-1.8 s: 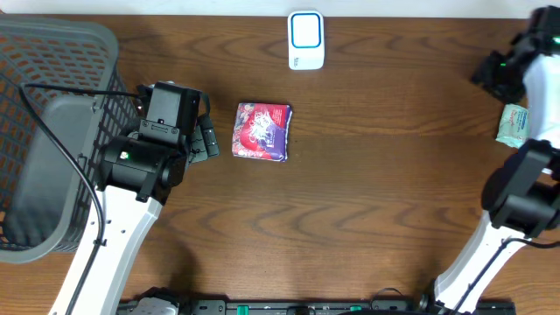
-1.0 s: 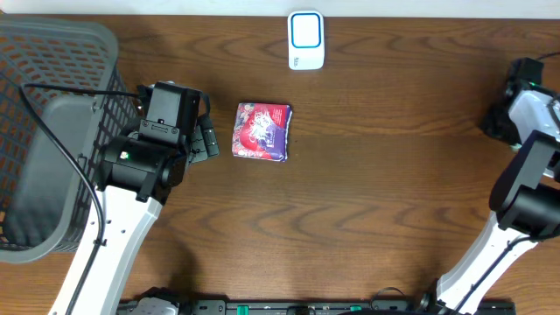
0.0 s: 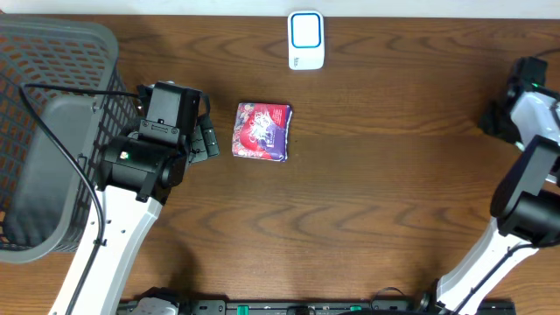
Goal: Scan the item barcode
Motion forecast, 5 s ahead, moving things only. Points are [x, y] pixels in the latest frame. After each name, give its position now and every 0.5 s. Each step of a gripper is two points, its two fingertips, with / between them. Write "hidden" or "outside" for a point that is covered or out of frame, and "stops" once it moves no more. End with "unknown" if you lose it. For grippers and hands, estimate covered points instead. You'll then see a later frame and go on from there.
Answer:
red and purple packet: [262, 131] [262, 131] [262, 131] [262, 131] [262, 131] [262, 132] [285, 134] [345, 135] [357, 136] stops
robot's right gripper: [500, 131]/[509, 134] [516, 133]/[524, 137] [514, 110]/[525, 117] [395, 60]/[418, 68] [290, 106]/[313, 111] [273, 130]/[289, 138] [283, 135]/[283, 135] [366, 124]/[366, 124] [378, 131]/[402, 135] [372, 132]/[392, 143] [370, 145]/[373, 148]

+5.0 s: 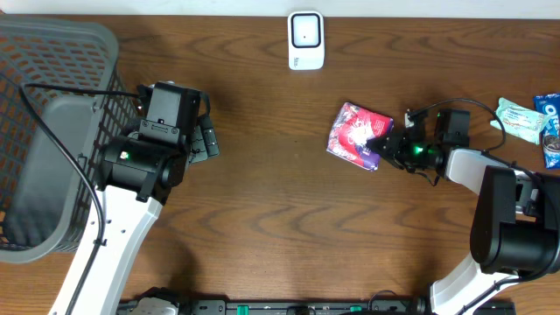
red and purple packet: [360, 136] [376, 128] [396, 122] [376, 127] [358, 135] [359, 136] [345, 132] [330, 128] [326, 127] [325, 127] [332, 129]
robot's right gripper: [369, 144]/[375, 149] [386, 136]/[386, 136] [408, 128]/[408, 128] [347, 132]/[367, 131] [304, 97]/[344, 97] [392, 116]/[409, 120] [369, 151]/[380, 155] [352, 136]/[369, 144] [344, 122]/[364, 132] [343, 128]/[358, 138] [347, 136]/[347, 136]

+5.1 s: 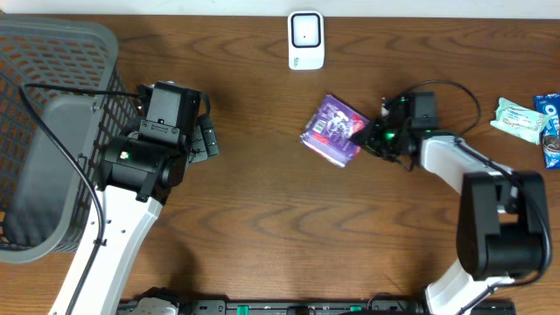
red and purple packet: [335, 130] [422, 137] [405, 137] [388, 137] [385, 137] [385, 137] [355, 125] [312, 73] [314, 30] [321, 19] [395, 40]
robot's right gripper: [354, 138]/[354, 138] [429, 129]/[429, 129] [390, 129]/[397, 129] [324, 94]/[361, 94] [411, 112]/[447, 123] [391, 135]/[404, 143] [368, 129]/[368, 129] [315, 72]/[315, 72] [326, 28]/[326, 29] [328, 29]/[328, 29] [420, 43]/[420, 43]

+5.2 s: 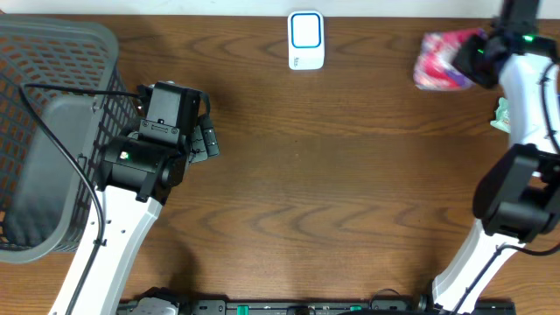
red and purple packet: [449, 60] [503, 114] [525, 133] stops
robot's right gripper: [469, 67]/[469, 67] [534, 105]/[553, 116] [519, 111]/outside [511, 90]/[558, 121] [429, 180]/[476, 200] [428, 206]/[477, 227] [436, 191]/[486, 211] [398, 175]/[446, 172] [391, 181]/[437, 172] [387, 182]/[433, 171] [393, 179]/[440, 171]

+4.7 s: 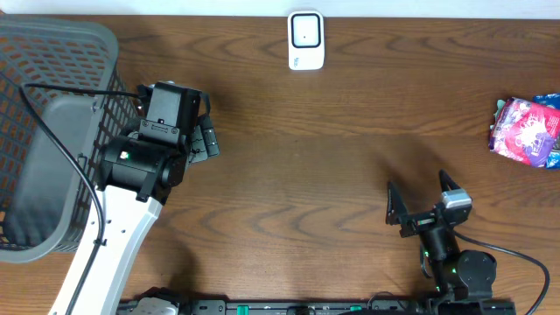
robot's left gripper: [151, 140]/[201, 131] [151, 140]/[201, 131] [151, 140]/[201, 131] [151, 140]/[201, 131] [151, 140]/[201, 131] [151, 140]/[201, 131] [151, 140]/[201, 131] [151, 140]/[201, 131] [151, 140]/[201, 131] [150, 145]/[200, 136] [151, 173]/[200, 165]

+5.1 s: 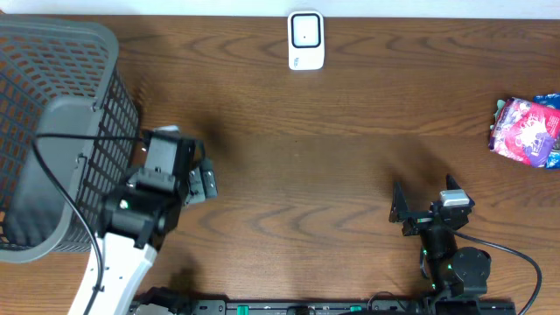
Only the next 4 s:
robot's left gripper: [157, 178]/[205, 172] [180, 185]/[224, 190] [182, 188]/[225, 193] [170, 188]/[212, 191] [168, 176]/[211, 183] [159, 176]/[203, 181] [156, 176]/[201, 181] [147, 178]/[194, 179] [141, 180]/[188, 178]

